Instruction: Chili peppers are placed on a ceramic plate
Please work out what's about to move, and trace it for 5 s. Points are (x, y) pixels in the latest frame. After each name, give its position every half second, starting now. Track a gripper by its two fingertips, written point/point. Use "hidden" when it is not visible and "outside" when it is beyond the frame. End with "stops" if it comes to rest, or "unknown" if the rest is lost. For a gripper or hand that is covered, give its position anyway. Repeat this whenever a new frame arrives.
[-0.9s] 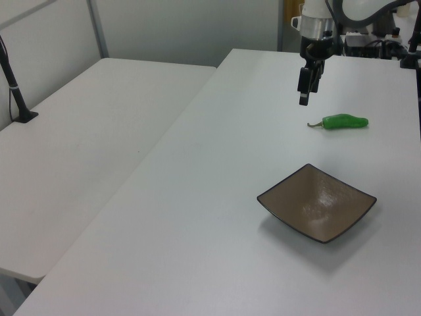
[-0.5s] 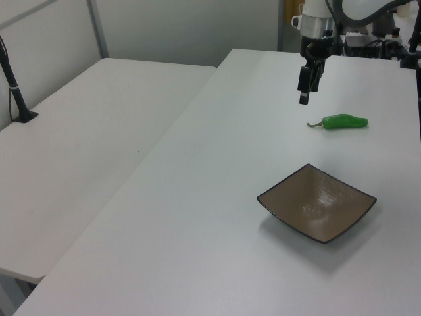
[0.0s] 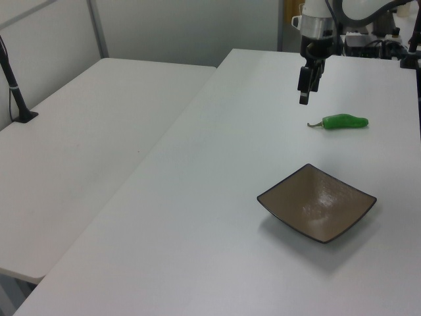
green chili pepper: (343, 122) (343, 122) (343, 122) (343, 122) (343, 122) (343, 122) (342, 119) (337, 112) (319, 108) (305, 118) (301, 136)
gripper: (313, 91)/(303, 103) (313, 88)/(305, 100) (325, 83)/(320, 97) (336, 87)/(334, 101) (341, 96)/(341, 110) (339, 110)/(340, 124) (339, 117)/(339, 123) (333, 109)/(333, 115) (318, 103)/(316, 108) (299, 114)/(298, 119) (295, 133)/(294, 140)

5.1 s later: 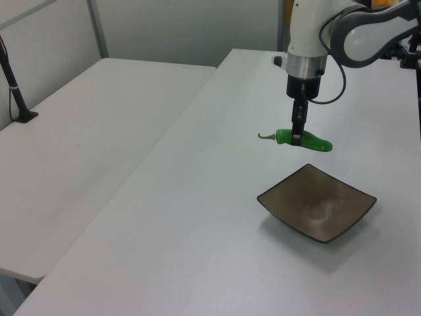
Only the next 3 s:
green chili pepper: (301, 140) (304, 160) (308, 185) (308, 201) stops
gripper: (295, 136)/(295, 143) (298, 155)/(298, 163) (303, 166)/(304, 178) (302, 159)/(305, 178) (299, 146)/(298, 163) (301, 111)/(294, 126) (314, 91)/(306, 104)

